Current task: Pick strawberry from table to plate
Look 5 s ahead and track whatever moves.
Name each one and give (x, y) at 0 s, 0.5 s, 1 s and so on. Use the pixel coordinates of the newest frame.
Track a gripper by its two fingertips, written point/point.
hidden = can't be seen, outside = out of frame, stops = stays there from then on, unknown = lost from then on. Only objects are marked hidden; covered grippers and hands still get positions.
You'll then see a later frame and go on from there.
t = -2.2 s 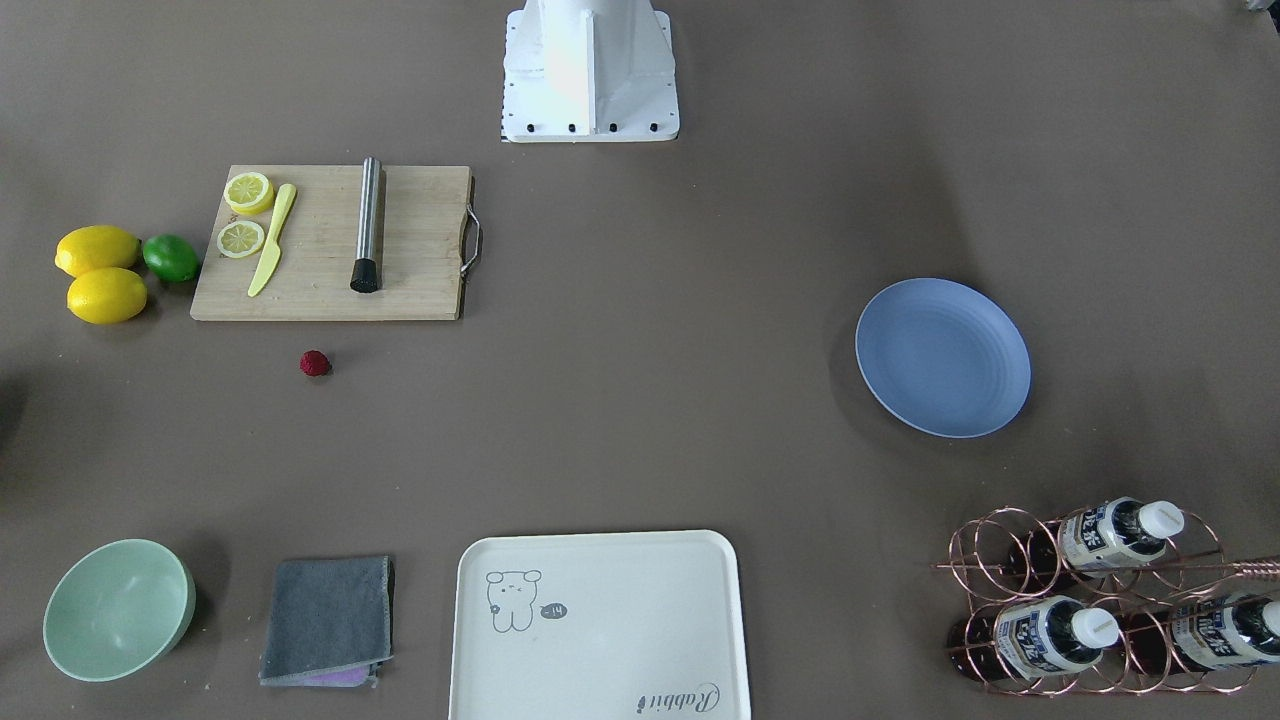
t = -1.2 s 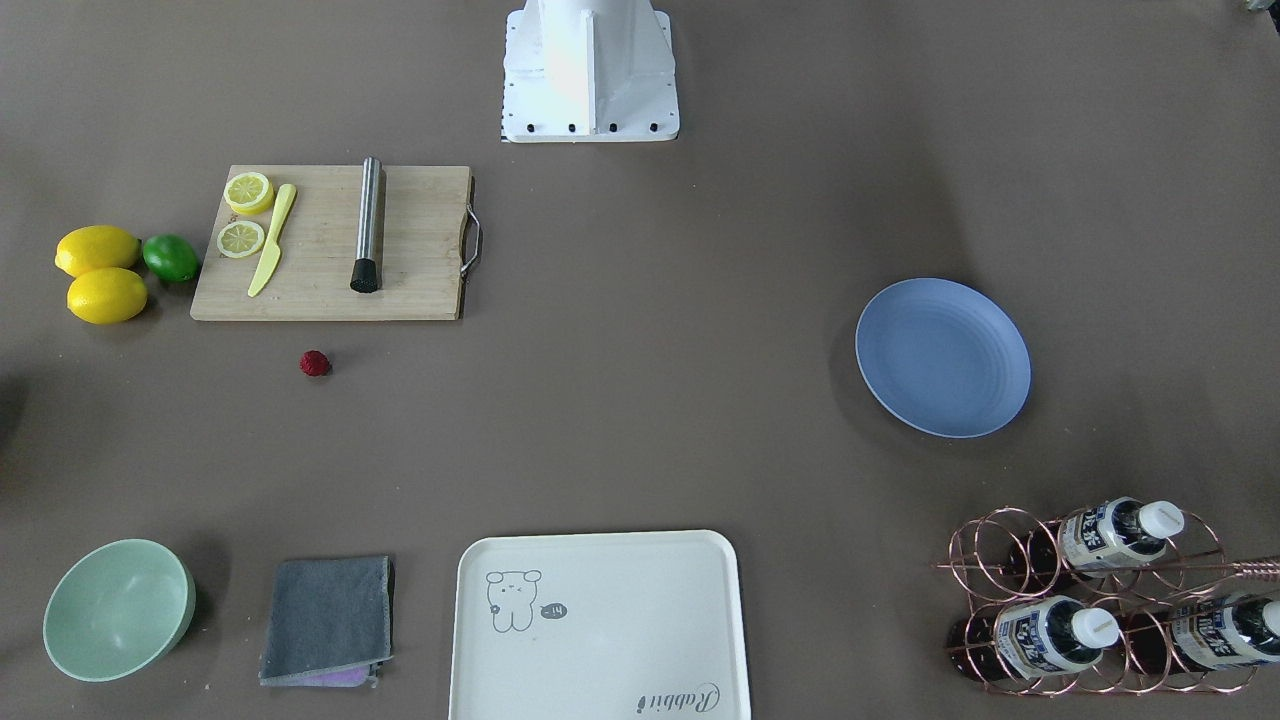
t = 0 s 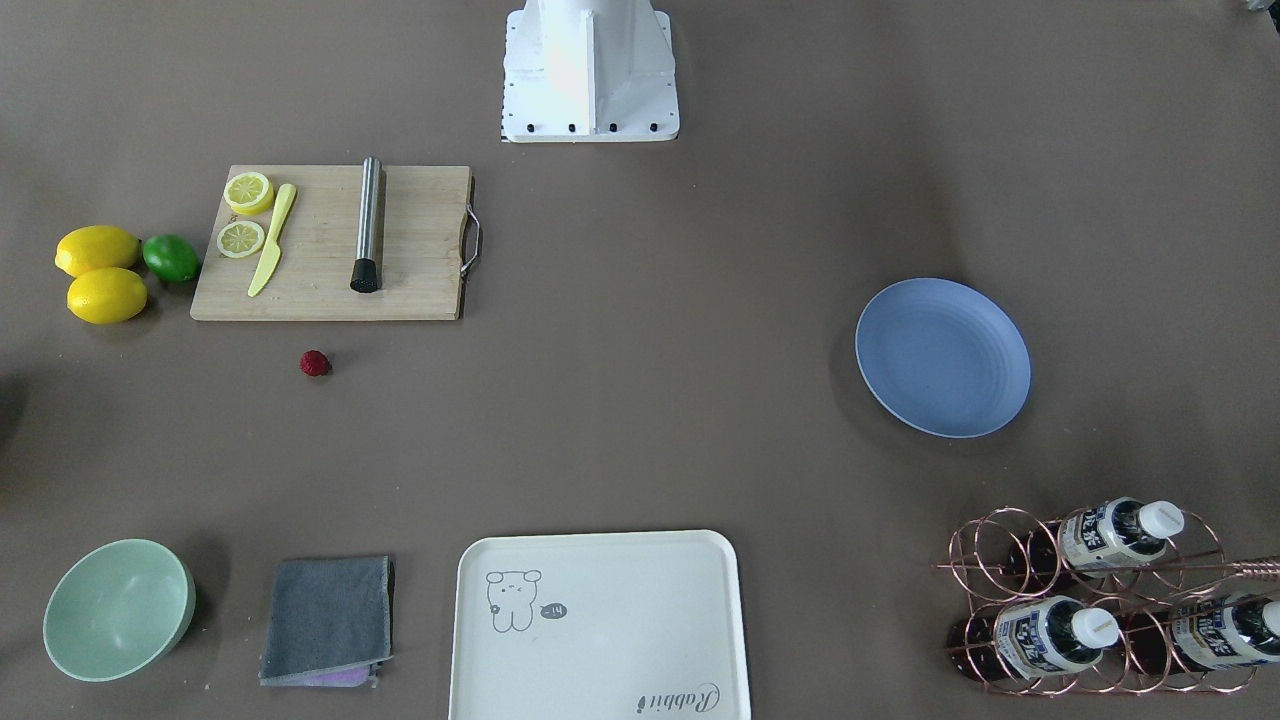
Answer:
blue plate: (942, 356) (942, 356) (942, 356) (942, 356) (942, 356) (942, 356) (942, 356) (935, 356) (922, 355) (908, 354) (835, 355)
robot's left gripper: outside outside outside outside outside/(1259, 297) (1210, 342)/(1141, 327) (1121, 357)/(1059, 344) (1072, 360)/(1018, 348) (1040, 361)/(1006, 352) (1002, 360)/(998, 359) (901, 370)/(897, 370)
robot's right gripper: outside outside outside outside outside outside (89, 336)/(8, 351) (127, 346)/(48, 361) (134, 349)/(54, 364) stops

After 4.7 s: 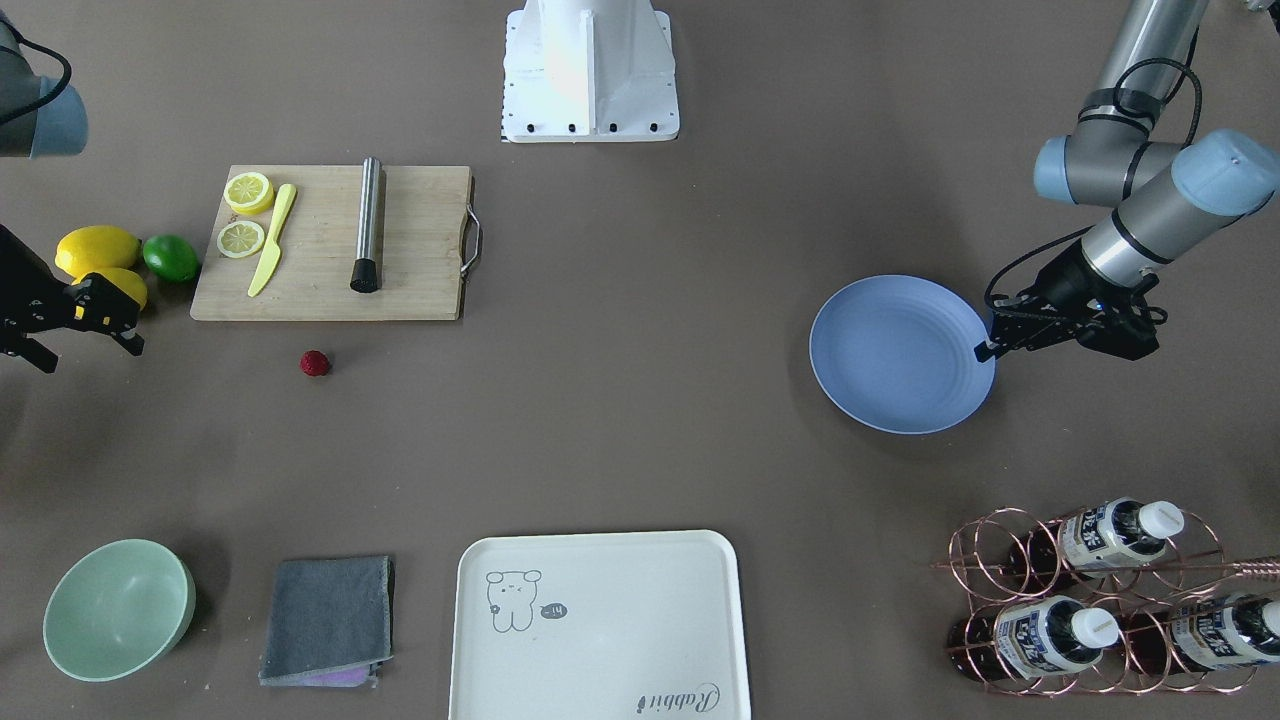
blue plate: (902, 354) (773, 357) (644, 360) (612, 359) (599, 357) stops
robot's left gripper: (972, 365)/(968, 364) (813, 376)/(810, 376) (721, 361)/(718, 361) (685, 350)/(679, 349) (762, 336)/(712, 332) (1006, 329)/(928, 323) outside/(1249, 302) outside outside stops
robot's right gripper: (137, 351)/(56, 366) (137, 350)/(57, 366) (138, 350)/(57, 366) (140, 351)/(60, 367) (194, 363)/(115, 376) (283, 372)/(206, 380) (348, 363)/(273, 367) (357, 359)/(284, 360) (350, 359)/(282, 360) (337, 366)/(293, 366) (335, 367)/(311, 367)

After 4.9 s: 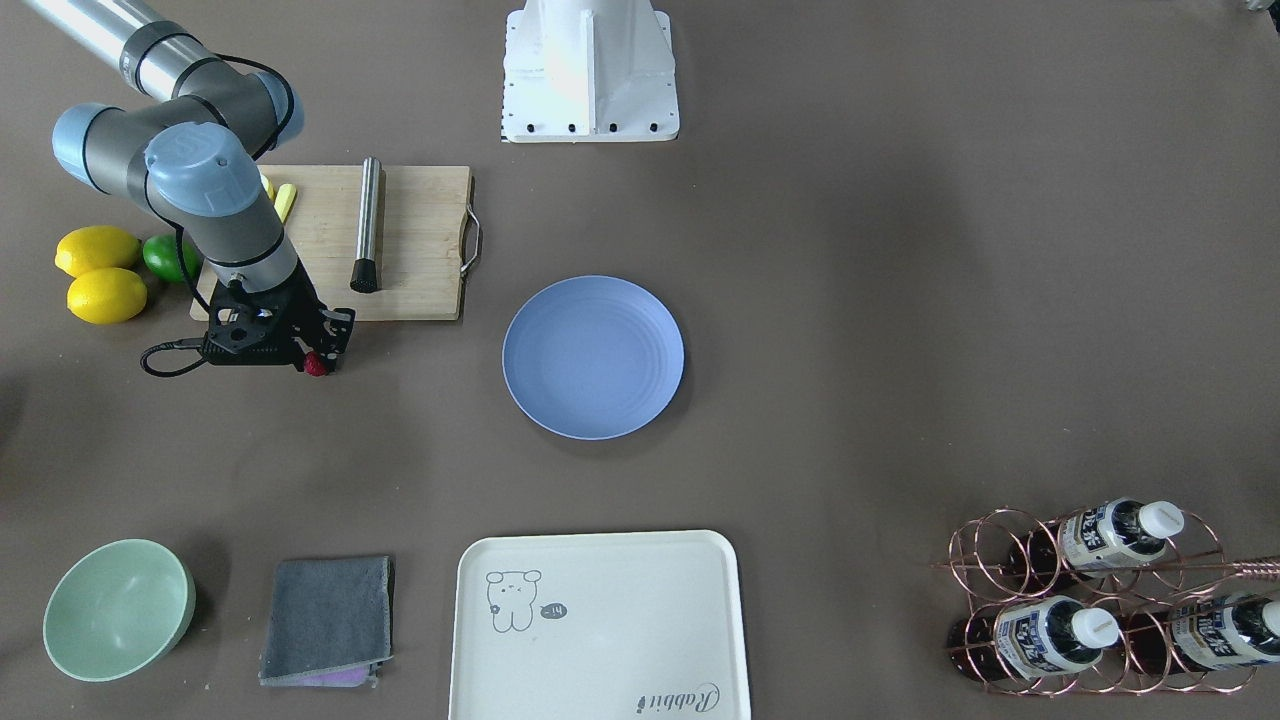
red strawberry: (314, 362) (366, 343) (433, 338) (508, 342) (583, 346) stops
robot's right gripper: (336, 368)/(301, 368) (367, 347)/(341, 348) (492, 340)/(466, 339) (588, 353)/(563, 350) (604, 354)/(580, 352) (604, 356)/(581, 354) (609, 356)/(576, 354) (628, 355)/(557, 350) (510, 382)/(433, 383) (258, 370)/(171, 378) (2, 334)/outside

